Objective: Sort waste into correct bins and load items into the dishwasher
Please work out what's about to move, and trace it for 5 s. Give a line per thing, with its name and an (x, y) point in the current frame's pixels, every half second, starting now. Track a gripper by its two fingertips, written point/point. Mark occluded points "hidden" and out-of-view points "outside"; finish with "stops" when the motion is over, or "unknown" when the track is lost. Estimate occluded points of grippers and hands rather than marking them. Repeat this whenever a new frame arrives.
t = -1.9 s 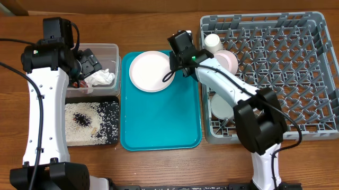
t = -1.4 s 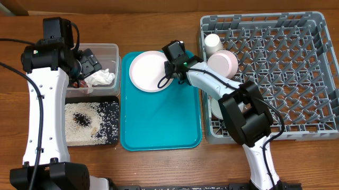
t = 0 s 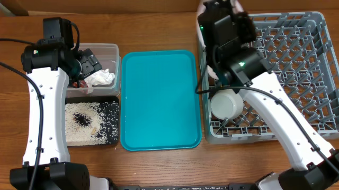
pink plate: (220, 22) (235, 35) (250, 48) (260, 55) (262, 56) (264, 60) stops
robot's right gripper: (243, 18)/(243, 18) (288, 37)/(289, 37) (290, 42)/(290, 42) (281, 43)/(281, 43) (262, 42)/(268, 39) (236, 48)/(251, 40) (196, 48)/(218, 40) (194, 48)/(215, 41) (194, 50)/(216, 43) (236, 47)/(272, 31) (259, 107)/(297, 93)

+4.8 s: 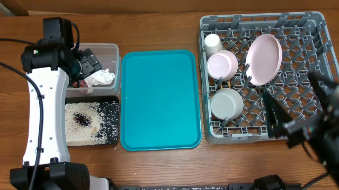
robot's left gripper: (67, 84)/(93, 67) (67, 84)/(93, 67) (67, 84)/(93, 67) (67, 84)/(93, 67) (67, 84)/(93, 67) (67, 84)/(93, 67) (49, 89)/(78, 68) (60, 139)/(88, 119) (78, 114)/(101, 103) (89, 110)/(111, 106) (92, 112)/(119, 111)
robot's right gripper: (264, 92)/(307, 72) (245, 109)/(278, 96) (241, 108)/(270, 100) (241, 109)/(268, 105) stops

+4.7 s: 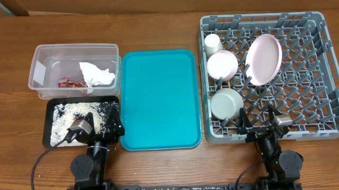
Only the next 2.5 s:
robot's left gripper: (92, 113)/(114, 108) (93, 111)/(122, 113) stops

